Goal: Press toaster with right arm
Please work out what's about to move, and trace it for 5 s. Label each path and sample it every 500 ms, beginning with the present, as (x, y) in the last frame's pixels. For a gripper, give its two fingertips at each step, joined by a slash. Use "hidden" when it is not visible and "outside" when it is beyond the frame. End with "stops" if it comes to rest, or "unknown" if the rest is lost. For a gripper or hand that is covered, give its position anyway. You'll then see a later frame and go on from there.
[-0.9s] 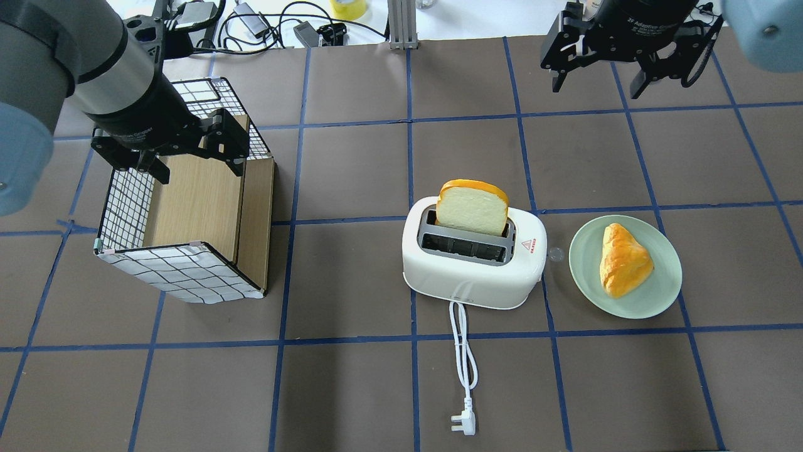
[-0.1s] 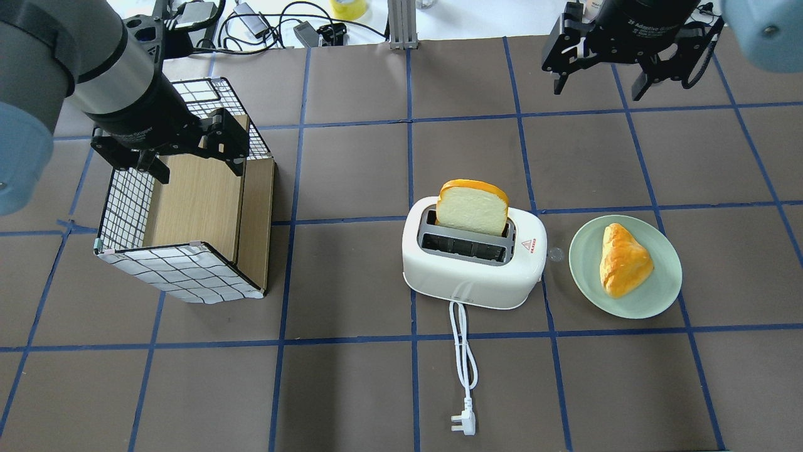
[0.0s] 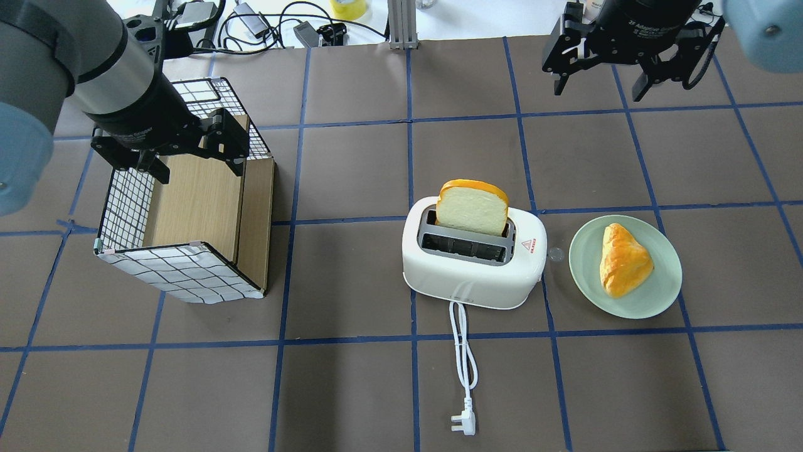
robot's right gripper: (561, 90)/(633, 96) (565, 100)/(636, 104) (590, 134)/(607, 135) (584, 150)/(585, 150) (579, 170)/(579, 170) (569, 202)/(569, 202) (564, 238)/(564, 238) (554, 254)/(554, 255) stops

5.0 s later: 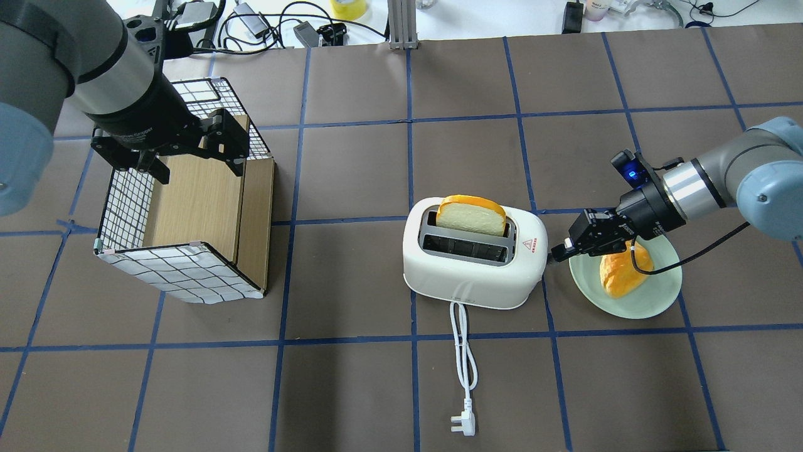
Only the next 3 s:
robot's right gripper: (556, 256)/(556, 256) (552, 264)/(552, 264) (552, 264)/(553, 264) (580, 243)/(580, 243) (616, 191)/(617, 191) (605, 159)/(615, 160) (561, 127)/(611, 131)

